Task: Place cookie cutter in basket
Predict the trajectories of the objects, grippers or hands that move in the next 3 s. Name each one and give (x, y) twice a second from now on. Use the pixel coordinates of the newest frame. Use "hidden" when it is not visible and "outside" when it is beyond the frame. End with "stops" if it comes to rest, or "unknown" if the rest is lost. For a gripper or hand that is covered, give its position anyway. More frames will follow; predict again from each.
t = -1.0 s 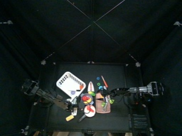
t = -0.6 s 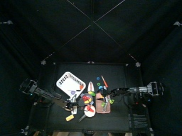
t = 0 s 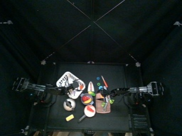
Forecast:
metal cookie cutter: (77, 89) (70, 81) (70, 81) (70, 83) (69, 83) stops
robot's left gripper: (73, 86) (68, 80) (68, 80) stops

